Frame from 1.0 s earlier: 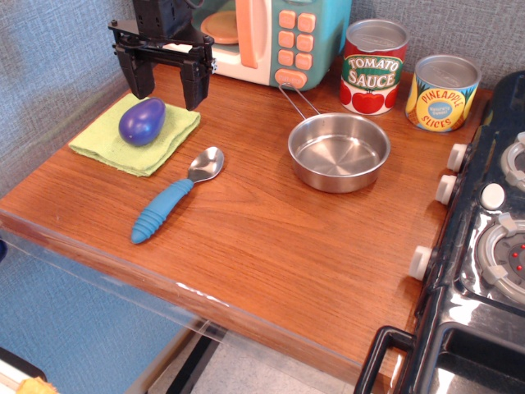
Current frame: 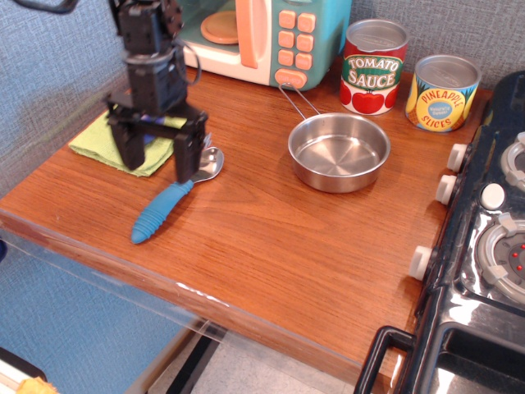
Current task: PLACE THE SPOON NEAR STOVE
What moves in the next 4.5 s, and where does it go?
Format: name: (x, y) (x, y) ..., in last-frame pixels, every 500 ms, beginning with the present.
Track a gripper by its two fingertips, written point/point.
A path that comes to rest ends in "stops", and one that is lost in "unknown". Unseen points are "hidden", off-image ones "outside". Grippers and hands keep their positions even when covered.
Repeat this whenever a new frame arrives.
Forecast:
spoon with blue handle: (177, 194) (177, 194) (177, 194) (180, 183) (212, 132) (277, 207) (311, 247) (317, 236) (320, 244) (320, 244)
black robot gripper: (134, 168)/(185, 181) (130, 192)/(181, 208) (142, 202)/(182, 216) (157, 192)/(184, 202) (187, 138)/(218, 148) (251, 218)/(280, 231) (283, 258)/(317, 273) (290, 243)/(328, 255) (268, 222)/(331, 244) (235, 171)/(296, 190)

